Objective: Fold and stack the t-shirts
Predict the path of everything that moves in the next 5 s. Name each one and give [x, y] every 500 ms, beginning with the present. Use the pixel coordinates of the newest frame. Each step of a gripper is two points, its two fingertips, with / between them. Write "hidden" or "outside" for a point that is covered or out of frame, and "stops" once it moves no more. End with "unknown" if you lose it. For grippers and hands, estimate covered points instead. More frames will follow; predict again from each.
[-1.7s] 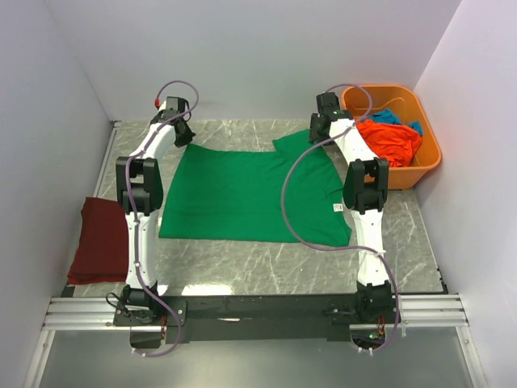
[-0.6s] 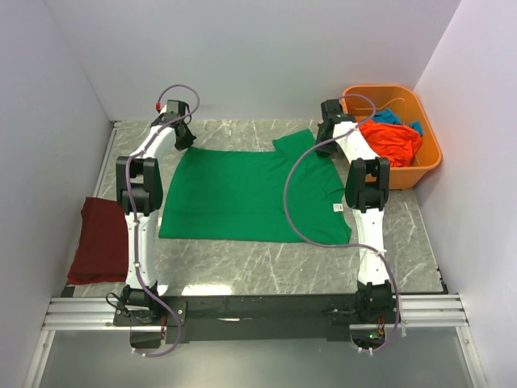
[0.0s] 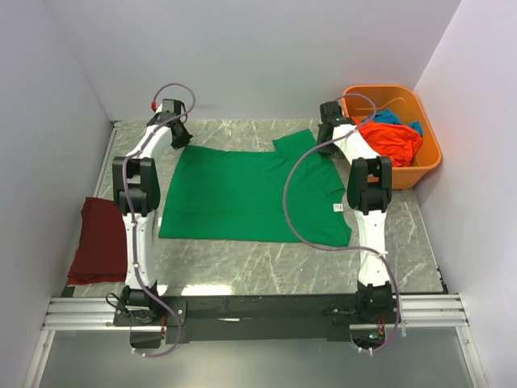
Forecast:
green t-shirt: [258, 194] [258, 194] [258, 194] [258, 194] [258, 194] [258, 196] [256, 201] [255, 208] stops
robot's left gripper: [187, 145]/[187, 145] [186, 144]/[186, 144] [187, 144]/[187, 144] [186, 144]/[186, 144] [185, 144]/[185, 144] [182, 144]/[182, 144] [174, 154]/[174, 154] [171, 172]/[171, 172] [172, 177]/[172, 177] [170, 181]/[171, 180] [167, 189]/[172, 183]
robot's right gripper: [321, 154]/[324, 154] [318, 141]/[327, 140] [316, 148]/[322, 146] [319, 148]/[319, 148] [324, 146]/[324, 146] [330, 137]/[330, 137] [330, 158]/[330, 158] [335, 186]/[335, 186] [336, 194]/[336, 194] [335, 199]/[335, 199] [329, 199]/[335, 202]

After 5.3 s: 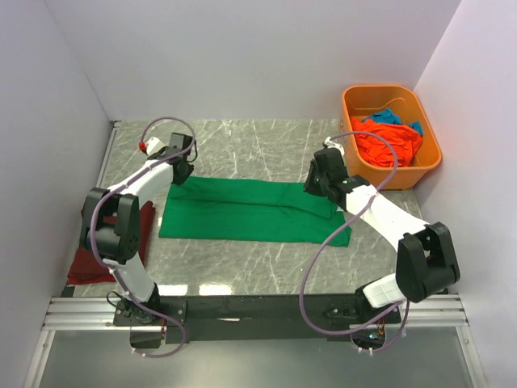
robot's left gripper: [180, 178]/[184, 173] [173, 194]/[178, 187] [170, 196]/[175, 189] [173, 195]/[173, 195] [168, 199]/[168, 199] [167, 202]/[170, 198] [169, 201]/[172, 197] [170, 201]/[172, 198] [170, 200]/[171, 200] [169, 201]/[169, 201] [168, 204]/[168, 204]
robot's right gripper: [306, 186]/[311, 187] [302, 187]/[307, 188] [302, 189]/[306, 190] [303, 191]/[306, 192] [304, 194]/[307, 195] [293, 182]/[299, 183] [285, 183]/[292, 184] [287, 184]/[288, 184] [291, 189]/[291, 189] [291, 202]/[291, 202] [291, 215]/[291, 215]

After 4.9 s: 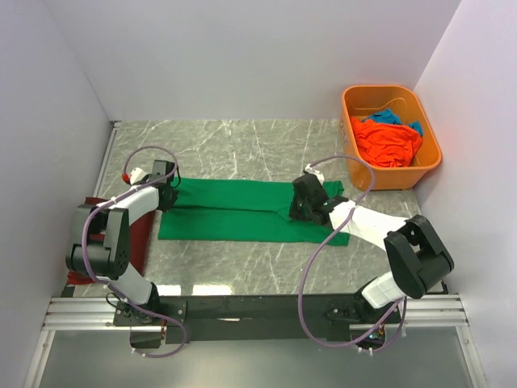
robot's left gripper: [169, 203]/[169, 203] [164, 203]/[167, 197] [175, 195]/[182, 186] [225, 196]/[237, 190] [264, 206]/[276, 204] [271, 211]/[283, 211] [276, 214]/[282, 214] [279, 213]/[279, 213] [278, 210]/[278, 210] [277, 210]/[277, 210] [266, 209]/[274, 210]
robot's right gripper: [291, 214]/[291, 214] [289, 215]/[289, 215] [278, 213]/[278, 213] [283, 206]/[293, 209] [315, 188]/[324, 192] [311, 190]/[319, 194] [307, 195]/[313, 198] [313, 200]/[313, 200] [319, 208]/[319, 208] [316, 226]/[317, 226] [321, 224]/[325, 226]

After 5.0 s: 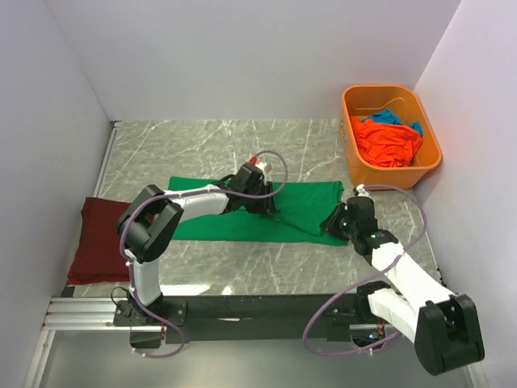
green t-shirt: [254, 212] [254, 212] [254, 212] [254, 212] [254, 212] [254, 210] [254, 217] [254, 229] [254, 238] stops
robot's left gripper: [268, 211]/[275, 211] [285, 203]/[285, 203] [285, 221]/[285, 221] [277, 212]/[281, 212] [234, 212]/[236, 212] [224, 221]/[227, 220] [230, 228]/[231, 228] [265, 256]/[267, 256] [261, 224]/[270, 221] [239, 151]/[253, 146] [245, 164]/[258, 164]
robot's right gripper: [321, 224]/[324, 226] [308, 215]/[312, 217] [309, 229]/[312, 231] [314, 230]/[318, 232] [305, 212]/[312, 216] [302, 214]/[309, 218] [294, 199]/[301, 201] [279, 179]/[286, 180] [274, 164]/[281, 165] [297, 168]/[305, 170] [301, 186]/[309, 188]

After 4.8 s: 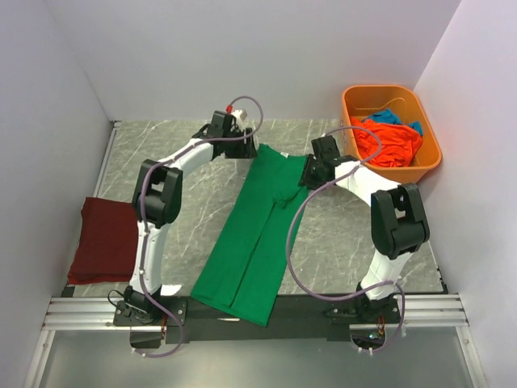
green t-shirt: [254, 238] [254, 238] [253, 229] [243, 210] [237, 200] stops
robot's left gripper: [244, 157]/[257, 157] [251, 159]/[261, 160] [255, 154]/[255, 154] [194, 139]/[199, 135] [192, 147]/[202, 139] [209, 191]/[214, 187] [217, 215]/[220, 212] [217, 218]/[220, 215] [217, 221]/[220, 219] [216, 223]/[221, 219] [210, 237]/[215, 234]
robot's right gripper: [300, 185]/[308, 187] [305, 184]/[313, 187] [301, 170]/[308, 173] [298, 158]/[305, 161] [284, 173]/[292, 175] [250, 157]/[253, 158] [222, 155]/[224, 156] [235, 162]/[237, 163] [250, 162]/[252, 164] [259, 166]/[261, 168] [273, 200]/[277, 202]

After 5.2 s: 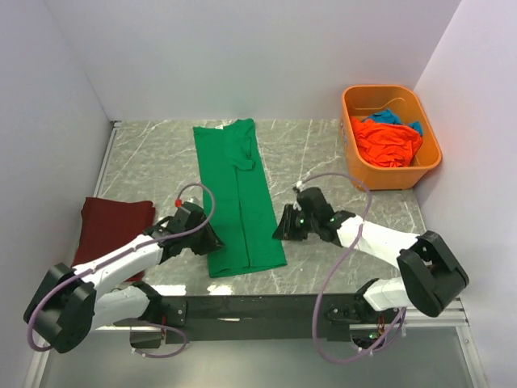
green t-shirt: [237, 200] [237, 201] [238, 202] [239, 203] [239, 203] [239, 203] [239, 204] [238, 210] [236, 200] [233, 190] [232, 183]
robot's left gripper: [219, 247]/[223, 245] [238, 264]/[239, 264] [234, 263]/[237, 262] [233, 270]/[236, 269] [217, 271]/[224, 267] [217, 277]/[222, 274] [222, 276]/[222, 276] [220, 288]/[220, 288] [219, 259]/[219, 259] [219, 223]/[219, 223] [213, 197]/[213, 197]
robot's right gripper: [273, 236]/[277, 236] [262, 252]/[266, 251] [270, 248]/[275, 247] [289, 250]/[295, 250] [291, 259]/[297, 259] [289, 261]/[295, 262] [292, 260]/[292, 260] [290, 271]/[290, 271] [277, 240]/[277, 240] [260, 197]/[260, 197] [258, 173]/[258, 173]

